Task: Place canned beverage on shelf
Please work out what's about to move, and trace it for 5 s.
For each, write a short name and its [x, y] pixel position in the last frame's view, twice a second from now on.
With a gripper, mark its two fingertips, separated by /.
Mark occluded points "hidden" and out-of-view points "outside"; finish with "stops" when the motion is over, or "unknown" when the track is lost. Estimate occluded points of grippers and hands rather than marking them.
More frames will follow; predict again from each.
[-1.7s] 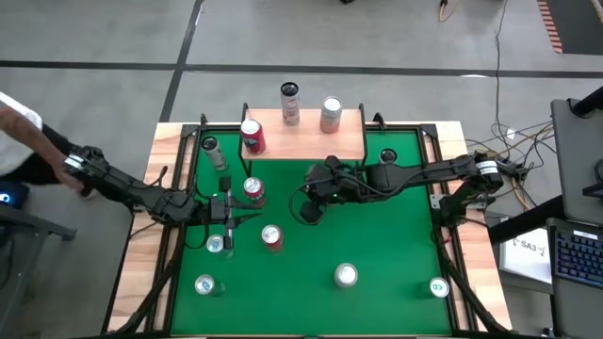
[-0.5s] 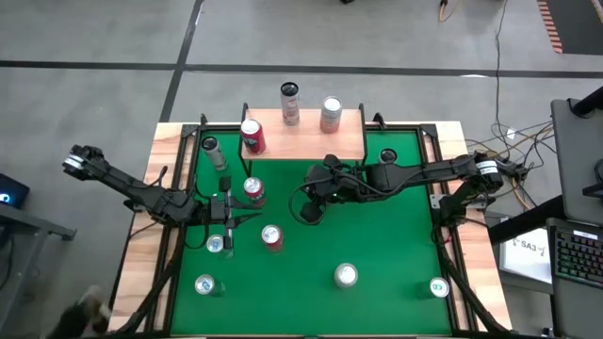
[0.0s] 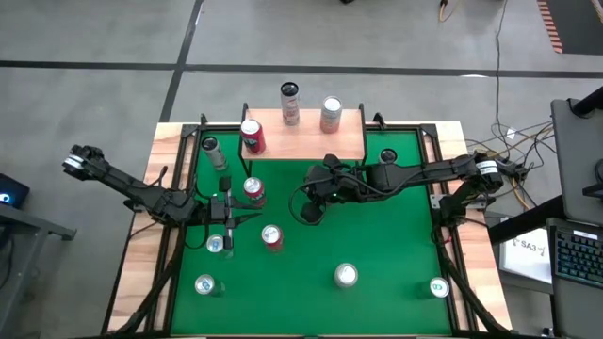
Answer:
robot's left gripper: [261, 209]/[261, 212] [262, 220]/[262, 223] [257, 240]/[257, 242] [234, 250]/[235, 252] [227, 256]/[228, 258] [223, 260]/[223, 263] [209, 256]/[209, 258] [201, 256]/[202, 260] [205, 248]/[208, 264] [212, 234]/[217, 252] [214, 234]/[220, 251]

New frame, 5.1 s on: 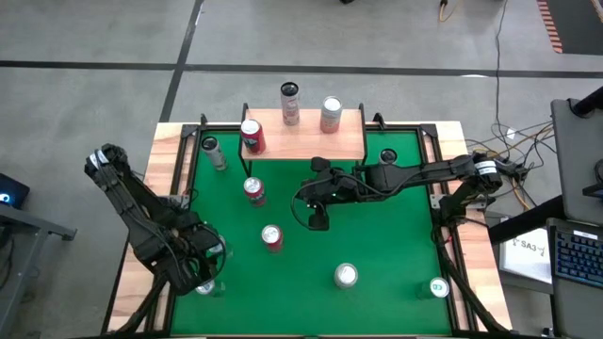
green beverage can: [220, 246] [221, 244] [222, 242] [222, 243] [223, 243] [223, 243] [223, 243] [225, 242] [232, 240] [238, 237] [241, 223]
robot's left gripper: [215, 235]/[221, 252] [220, 232]/[226, 249] [219, 231]/[227, 246] [218, 235]/[226, 251] [212, 233]/[221, 249] [215, 228]/[225, 246] [218, 230]/[229, 248] [220, 233]/[230, 247] [219, 232]/[227, 245] [232, 224]/[241, 239] [240, 203]/[249, 218]
robot's right gripper: [296, 196]/[296, 196] [296, 196]/[296, 196] [296, 196]/[296, 196] [296, 196]/[296, 196] [296, 196]/[296, 196] [296, 196]/[296, 196] [296, 196]/[296, 196] [296, 196]/[296, 196] [296, 196]/[296, 196] [293, 197]/[293, 197] [287, 206]/[287, 205]

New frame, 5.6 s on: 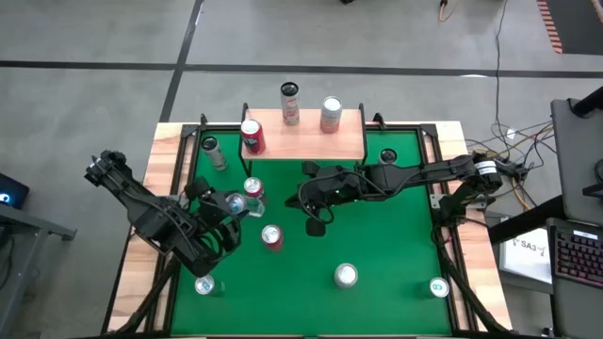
green beverage can: [245, 205] [247, 204] [250, 201] [253, 201] [254, 200] [259, 192] [275, 161] [291, 144] [309, 137] stops
robot's left gripper: [238, 192]/[247, 208] [239, 191]/[248, 207] [242, 187]/[253, 202] [245, 185]/[257, 199] [246, 184]/[257, 199] [238, 172]/[255, 193] [232, 180]/[243, 201] [233, 183]/[245, 202] [232, 176]/[245, 193] stops
robot's right gripper: [285, 205]/[285, 204] [269, 217]/[268, 198] [261, 219]/[261, 195] [254, 214]/[255, 192] [254, 209]/[255, 194] [260, 198]/[261, 183] [274, 163]/[278, 150] [290, 142]/[297, 133] [304, 140]/[313, 133] stops

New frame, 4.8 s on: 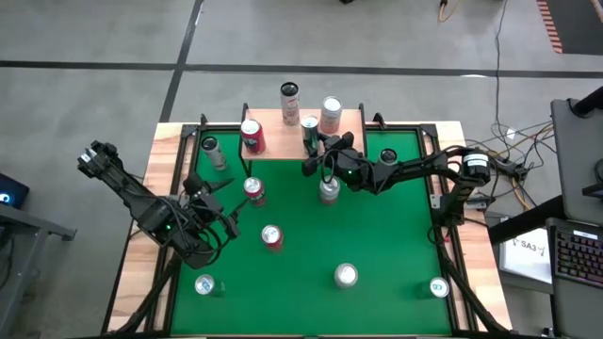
robot's left gripper: [235, 178]/[248, 196] [235, 178]/[248, 196] [235, 178]/[248, 196] [235, 178]/[248, 196] [238, 182]/[250, 200] [260, 211]/[264, 226] [261, 218]/[261, 220] [265, 228]/[265, 228] [258, 211]/[258, 211] [257, 206]/[257, 206] [257, 206]/[257, 206]
robot's right gripper: [305, 140]/[315, 134] [305, 140]/[317, 133] [305, 142]/[318, 133] [308, 136]/[323, 127] [317, 140]/[331, 129] [307, 145]/[313, 136] [305, 142]/[307, 138] [308, 143]/[309, 142] [322, 140]/[322, 139] [313, 131]/[314, 130] [310, 134]/[311, 133]

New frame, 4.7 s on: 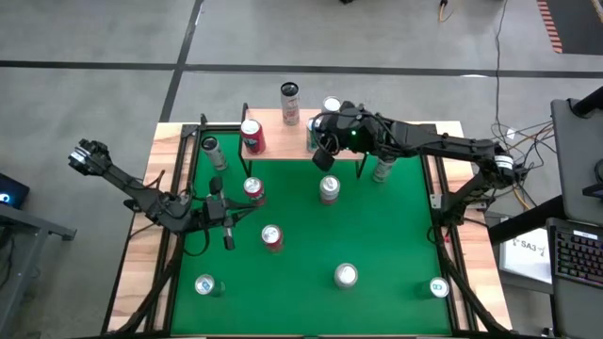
green beverage can: [315, 136] [315, 136] [315, 136] [315, 136] [311, 134] [305, 133] [303, 133] stops
robot's right gripper: [311, 132]/[312, 131] [310, 136]/[311, 135] [314, 139]/[314, 138] [322, 140]/[322, 139] [323, 132]/[324, 130] [315, 130]/[315, 129] [313, 119]/[314, 118] [297, 118]/[297, 117] [297, 122]/[298, 121] [298, 117]/[298, 116] [299, 114]/[300, 113]

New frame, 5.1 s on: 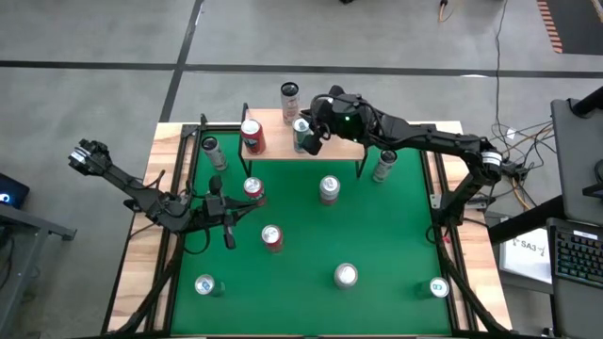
robot's left gripper: [257, 203]/[257, 204] [262, 209]/[262, 209] [263, 210]/[263, 210] [252, 213]/[252, 214] [242, 217]/[241, 217] stops
robot's right gripper: [300, 113]/[301, 112] [301, 115]/[301, 114] [300, 117]/[301, 116] [298, 120]/[299, 118] [293, 129]/[293, 128] [300, 127]/[301, 126] [304, 119]/[305, 118] [298, 125]/[299, 124] [304, 123]/[304, 122] [298, 133]/[298, 132] [299, 134]/[299, 133]

